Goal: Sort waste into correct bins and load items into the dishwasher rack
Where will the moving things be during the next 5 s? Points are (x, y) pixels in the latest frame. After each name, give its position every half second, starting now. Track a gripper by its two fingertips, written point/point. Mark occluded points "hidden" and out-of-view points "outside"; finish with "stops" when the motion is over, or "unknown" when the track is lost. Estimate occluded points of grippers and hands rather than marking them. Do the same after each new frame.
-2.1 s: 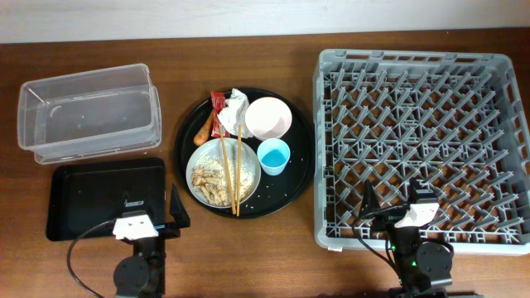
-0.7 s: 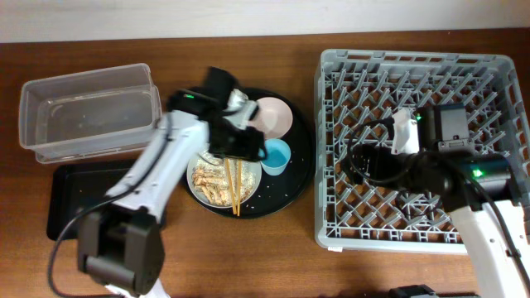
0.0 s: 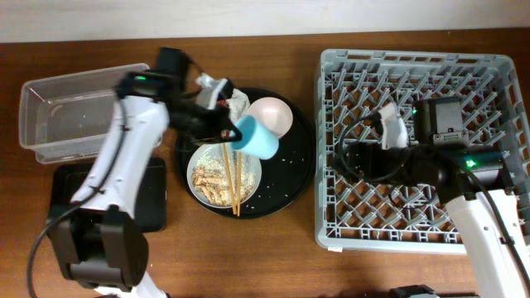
blue cup: (255, 137) (252, 139) (289, 144) (379, 170) (410, 178) (410, 178) (410, 178) (410, 178) (410, 178) (410, 178) hidden
pink bowl: (268, 118) (268, 118) (268, 118) (268, 118) (268, 118) hidden hidden hidden (471, 97) (472, 97) (449, 102)
robot's left gripper: (243, 138)/(243, 138) (246, 141)/(246, 141) (244, 140)/(249, 132) (242, 140)/(249, 134) (221, 126)/(233, 126) (103, 134)/(155, 120) stops
robot's right gripper: (330, 160)/(358, 162) (261, 159)/(277, 140) (310, 146)/(321, 136) (416, 163)/(439, 180) (304, 130)/(330, 126) (282, 115)/(296, 116) (403, 103)/(403, 103) (487, 108)/(487, 108) (444, 93)/(444, 93) (482, 97)/(482, 97) (358, 98)/(385, 90)

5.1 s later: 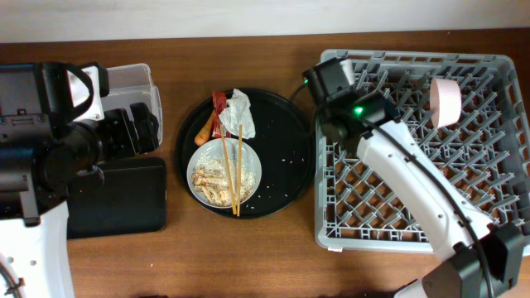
wooden chopstick: (238, 171) (238, 171) (286, 158) (335, 154) stops
wooden chopstick: (228, 170) (228, 170) (228, 170) (228, 170) (267, 156) (343, 132) (336, 149) stops
robot's left gripper: (102, 134)/(155, 120) (102, 134)/(155, 120) (102, 134)/(155, 120) (102, 134)/(155, 120) (102, 134)/(155, 120) (102, 134)/(155, 120) (102, 134)/(155, 120) (102, 134)/(155, 120) (102, 134)/(155, 120) (145, 105)/(193, 97) (237, 114)/(257, 116)
robot's right gripper: (326, 111)/(348, 104) (233, 172)/(242, 170) (320, 116)/(320, 116) (228, 160)/(240, 155) (245, 156)/(245, 156) (315, 135)/(341, 134) (286, 136)/(334, 122) (398, 165)/(449, 172) (376, 178)/(415, 181) stops

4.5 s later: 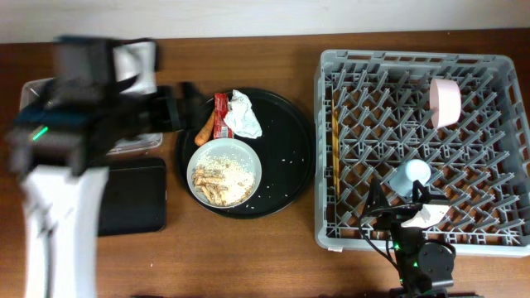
crumpled white napkin: (243, 115) (246, 113) (246, 111) (179, 110) (131, 110) stops
red wrapper: (222, 115) (223, 115) (224, 116) (224, 116) (224, 114) (153, 118) (101, 122) stops
carrot: (205, 127) (205, 127) (205, 127) hidden hidden hidden (187, 147) (147, 186) (123, 206) stops
grey plate: (224, 172) (224, 172) (224, 172) (224, 172) (225, 173) (226, 174) (226, 174) (226, 174) (226, 174) (216, 169) (196, 158)
rice and food scraps: (221, 180) (221, 180) (221, 180) (221, 180) (222, 181) (224, 182) (224, 182) (224, 182) (224, 182) (214, 176) (192, 164)
robot's left gripper: (162, 104)/(209, 99) (237, 114)/(256, 116) (240, 104)/(240, 104) (170, 90)/(196, 84) (231, 126)/(232, 126) (110, 92)/(135, 79) (193, 130)/(215, 133) (154, 119)/(163, 118) (134, 202)/(149, 186) (256, 190)/(268, 197) (257, 179)/(257, 179)

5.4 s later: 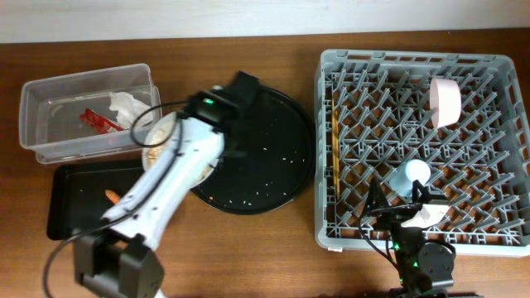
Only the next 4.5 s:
grey plate: (181, 150) (138, 171) (120, 172) (195, 157) (278, 142) (344, 130) stops
rice and food scraps: (176, 156) (123, 190) (123, 198) stops
robot's left gripper: (220, 148)/(220, 148) (154, 145)/(154, 145) (109, 162)/(109, 162) (319, 93)/(319, 93) (308, 111)/(330, 101) (139, 165)/(193, 168) (128, 197)/(174, 192) (131, 193)/(176, 188) stops

